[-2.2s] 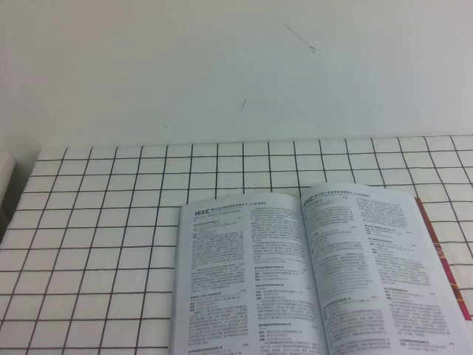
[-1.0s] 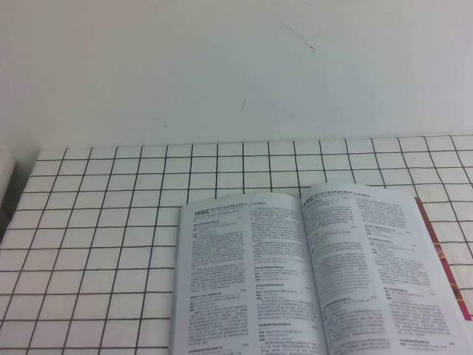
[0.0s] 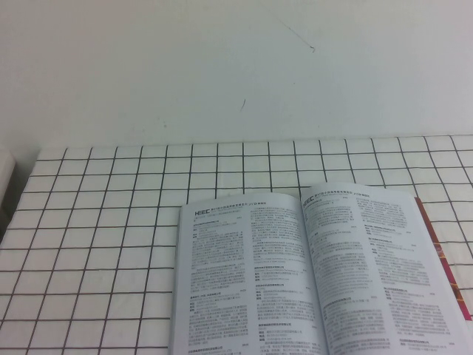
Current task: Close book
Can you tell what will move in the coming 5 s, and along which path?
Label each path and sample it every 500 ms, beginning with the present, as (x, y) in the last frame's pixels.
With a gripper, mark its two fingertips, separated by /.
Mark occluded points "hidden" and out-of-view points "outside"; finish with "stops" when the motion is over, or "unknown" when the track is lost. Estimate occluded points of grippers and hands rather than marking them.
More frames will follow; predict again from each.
HEEC catalogue book: (316, 277) (316, 277) (316, 277) (316, 277) (316, 277) (316, 277) (316, 277) (316, 277) (317, 277) (321, 276) (346, 267)
left gripper: outside outside outside (72, 231)/(75, 245) (113, 248)/(115, 262) (146, 261)/(147, 273) (153, 263)/(154, 274) (161, 263)/(163, 274) (173, 259)/(174, 270) (186, 268)/(187, 279) (246, 249)/(246, 260)
right gripper: outside outside outside outside (441, 257)/(446, 271) (431, 272)/(437, 286) (416, 297)/(423, 310) (404, 317)/(412, 329) stops

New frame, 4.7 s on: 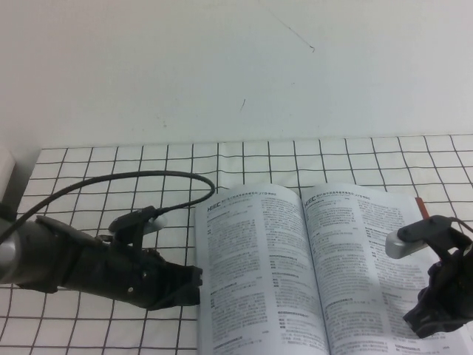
HEEC catalogue book: (327, 274) (359, 262) (372, 253) (374, 266) (375, 271) stops
left gripper: (202, 271)/(202, 282) (274, 234)/(274, 246) (321, 220)/(320, 233) (314, 162)/(311, 179) (183, 155)/(186, 170) (81, 202)/(90, 212) (55, 261)/(65, 271) (52, 264)/(61, 273) (48, 266)/(58, 276) (45, 268)/(55, 278) outside

